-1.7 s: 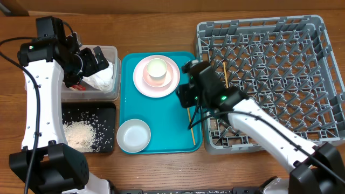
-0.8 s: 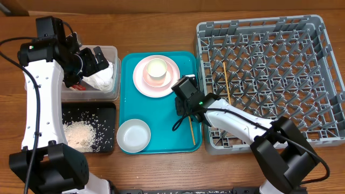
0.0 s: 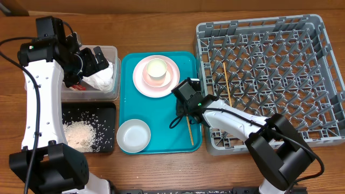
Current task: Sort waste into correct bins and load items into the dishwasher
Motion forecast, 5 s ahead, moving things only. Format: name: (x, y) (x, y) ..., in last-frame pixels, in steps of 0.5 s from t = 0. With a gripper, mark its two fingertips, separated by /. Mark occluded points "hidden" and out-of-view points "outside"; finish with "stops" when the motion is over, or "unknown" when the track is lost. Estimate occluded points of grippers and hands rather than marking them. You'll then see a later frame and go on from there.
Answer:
wooden chopstick: (188, 117) (186, 118) (183, 118) (181, 119) (182, 119) (185, 106) (192, 88) (204, 87) (218, 89) (228, 91) (229, 91)
robot's right gripper: (186, 105)/(188, 105) (185, 107)/(188, 107) (181, 109)/(181, 109) (180, 109)/(183, 109) (182, 110)/(183, 110) (183, 108)/(183, 108) (188, 83)/(188, 83) (231, 65)/(231, 65) (228, 73)/(232, 72) (210, 81)/(217, 80) (201, 97)/(208, 95)

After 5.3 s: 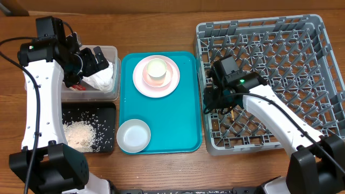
white cup: (157, 70) (157, 70) (157, 70) (157, 70) (157, 70) hidden hidden hidden hidden (159, 53) (188, 33)
robot's right gripper: (205, 102)/(210, 102) (206, 102)/(209, 102) (204, 101)/(210, 102) (197, 57)/(208, 55) (161, 39)/(176, 29) (145, 67)/(157, 60) (148, 75)/(157, 69) (153, 76)/(157, 73) (154, 76)/(156, 75) (154, 70)/(154, 70) (183, 30)/(183, 30)

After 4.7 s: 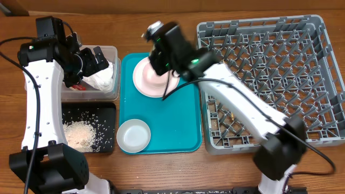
white cup: (159, 53) (213, 16) (210, 26) (198, 40) (198, 44) (201, 44) (204, 44) (205, 44) (207, 42) (210, 41) (212, 46)
robot's right gripper: (155, 56)/(155, 56) (217, 16)/(217, 16) (223, 31)/(223, 31) (206, 37)/(206, 37) (206, 41)/(206, 41) (210, 43)/(210, 43) (212, 43)/(212, 43) (214, 43)/(214, 43) (213, 47)/(213, 47) (213, 53)/(214, 53) (214, 55)/(215, 57)

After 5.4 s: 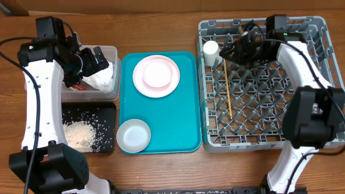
pink bowl: (157, 74) (157, 74) hidden (157, 74) (158, 74) (169, 69) (197, 53) (216, 54) (217, 65) (212, 65) (214, 67)
robot's right gripper: (221, 55)/(223, 56) (200, 63)/(202, 63) (146, 85)/(155, 78) (143, 83)/(152, 74) (149, 85)/(151, 83) (150, 80)/(151, 80) (186, 51)/(186, 51) (221, 49)/(221, 49) (220, 61)/(220, 61) (216, 55)/(216, 55) (215, 57)/(215, 57)

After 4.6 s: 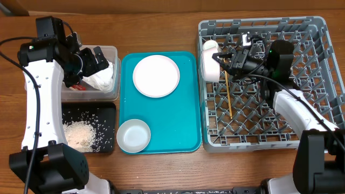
pink bowl: (211, 65) (215, 68) (219, 73) (223, 81) stops
light grey bowl: (134, 136) (134, 136) (134, 136) (134, 136) (134, 136) (134, 136) (134, 136) (134, 136) (134, 136) (146, 126) (158, 116)
robot's right gripper: (214, 56)/(214, 56) (218, 57)/(218, 57) (234, 57)/(234, 61) (255, 55)/(254, 61) (258, 55)/(258, 61) (191, 88)/(203, 85) (138, 134)/(139, 133) (140, 141)/(140, 141) (140, 133)/(140, 133) (145, 129)/(145, 129) (169, 108)/(170, 108)

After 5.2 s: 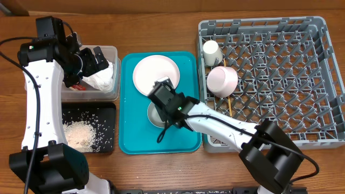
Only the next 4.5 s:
light grey bowl: (163, 112) hidden hidden hidden hidden hidden (218, 97) (225, 96) (221, 102) (218, 107)
robot's right gripper: (167, 104)/(172, 102) (136, 127)/(156, 113) (146, 123)/(154, 118) (151, 124)/(155, 121) (154, 122)/(155, 122) (165, 123)/(165, 122) (215, 97)/(215, 97) (225, 94)/(225, 94) (222, 103)/(222, 103) (221, 102)/(221, 102)

